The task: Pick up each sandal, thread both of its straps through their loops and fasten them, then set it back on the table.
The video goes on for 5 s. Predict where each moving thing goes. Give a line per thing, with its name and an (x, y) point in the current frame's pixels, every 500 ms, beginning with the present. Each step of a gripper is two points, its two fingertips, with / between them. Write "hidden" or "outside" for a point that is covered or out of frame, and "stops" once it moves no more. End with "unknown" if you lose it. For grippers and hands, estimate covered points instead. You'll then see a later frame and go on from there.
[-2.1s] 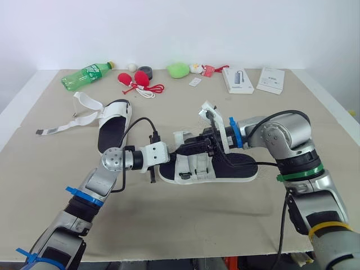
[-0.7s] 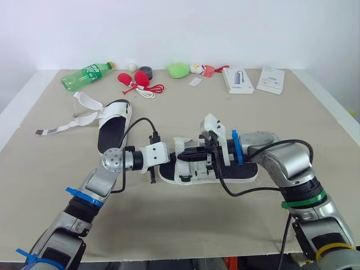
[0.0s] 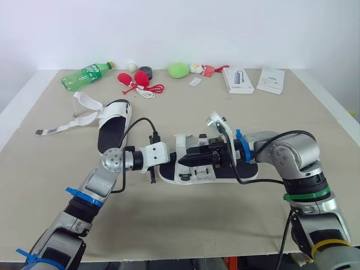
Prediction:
right gripper: (178, 160)/(178, 163) (181, 167)/(181, 169) (190, 155)/(190, 173) (193, 164)/(191, 182) (196, 174)/(193, 191) (195, 176)/(190, 191) (191, 181)/(189, 186) (194, 192)/(194, 194) (204, 215)/(203, 218) (204, 181)/(214, 208) (197, 179)/(209, 199)

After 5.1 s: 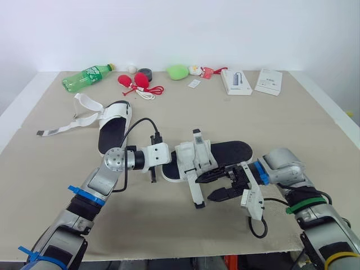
black and white strap sandal: (205, 160) (205, 160) (205, 160) (206, 159) (205, 157) (205, 153) (205, 153) (205, 153) (205, 155) (204, 155) (197, 153)
black and white strap sandal: (110, 124) (110, 124) (110, 124) (110, 124) (110, 124) (110, 124) (110, 124) (110, 124) (110, 124) (110, 124) (103, 127)
left gripper: (180, 157)/(180, 161) (180, 157)/(180, 161) (180, 157)/(180, 161) (180, 157)/(180, 161) (181, 157)/(181, 161) (181, 158)/(181, 162) (181, 158)/(181, 162) (181, 158)/(181, 162) (182, 159)/(182, 163) (178, 155)/(178, 163) (168, 148)/(172, 180)
right gripper: (195, 181)/(208, 198) (191, 189)/(201, 197) (190, 192)/(195, 195) (183, 168)/(185, 171) (179, 148)/(179, 151) (181, 138)/(180, 144) (180, 120)/(178, 138) (175, 142)/(176, 145) (175, 140)/(177, 142) (205, 109)/(205, 117) (209, 117)/(209, 141)

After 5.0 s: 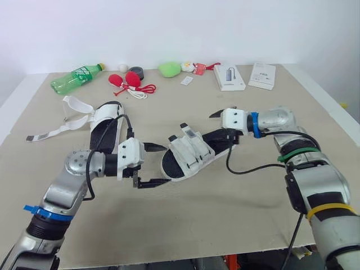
black and white strap sandal: (197, 153) (198, 156) (197, 159) (192, 160) (186, 161) (187, 162) (188, 164) (189, 166) (190, 167) (188, 168) (186, 171)
left gripper: (168, 148)/(172, 180) (168, 154)/(172, 185) (169, 158)/(172, 189) (170, 160)/(173, 190) stops
right gripper: (209, 117)/(209, 141) (204, 129)/(210, 151) (199, 139)/(210, 159) (194, 141)/(204, 158) (190, 143)/(198, 156) (195, 150)/(197, 154) (204, 153)/(207, 159) (211, 150)/(215, 159) (196, 138)/(205, 158) (184, 140)/(196, 162) (183, 146)/(194, 165)

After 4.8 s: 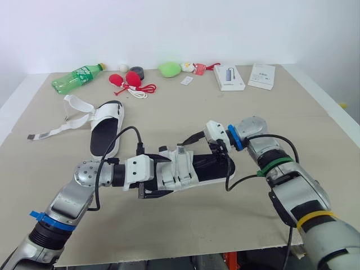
black and white strap sandal: (186, 171) (186, 172) (186, 173) (207, 144) (228, 134) (249, 127) (239, 132) (230, 137) (227, 140) stops
left gripper: (172, 161)/(174, 191) (172, 161)/(174, 192) (172, 162)/(174, 192) (172, 147)/(180, 175) (174, 144)/(184, 172) (177, 142)/(187, 169) (173, 141)/(184, 167) (170, 139)/(181, 165) (145, 131)/(162, 149) (116, 120)/(140, 129) (107, 116)/(134, 121)
right gripper: (181, 145)/(193, 165) (186, 149)/(195, 164) (187, 152)/(190, 157) (213, 136)/(213, 141) (231, 127)/(230, 132) (249, 119)/(247, 123) (223, 122)/(220, 132) (197, 125)/(193, 141) (179, 130)/(177, 152) (167, 134)/(166, 158) (163, 134)/(161, 157)

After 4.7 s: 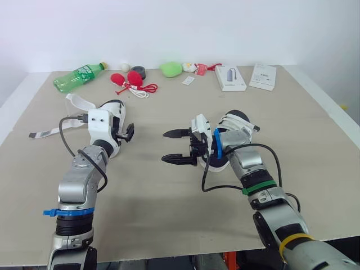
black and white strap sandal: (103, 127) (103, 127) (108, 129) (127, 146) (156, 170) (156, 171) (156, 172) (160, 174) stops
left gripper: (108, 118)/(133, 123) (107, 115)/(135, 119) (118, 118)/(128, 121) (137, 143)/(144, 149) (163, 175)/(166, 183) (165, 177)/(167, 186) (166, 180)/(168, 189) (168, 182)/(170, 191) (169, 182)/(172, 191) (167, 172)/(173, 197) (148, 178)/(150, 200)
right gripper: (163, 135)/(161, 159) (163, 133)/(161, 156) (166, 132)/(164, 156) (171, 133)/(170, 157) (179, 140)/(179, 163) (185, 154)/(185, 167) (191, 167)/(192, 170) (191, 171)/(192, 175) stops

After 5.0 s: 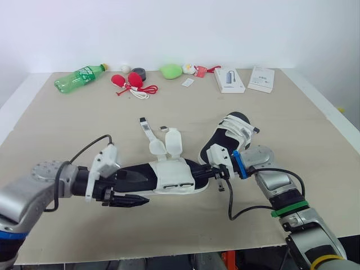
left gripper: (148, 178)/(150, 200) (152, 159)/(153, 171) (155, 139)/(156, 142) (160, 135)/(161, 135) (167, 141)/(168, 142) (172, 147)/(172, 151) (166, 153)/(163, 164) (157, 170)/(157, 183) (160, 189)/(165, 202) (173, 200)/(176, 207) (168, 189)/(169, 190)

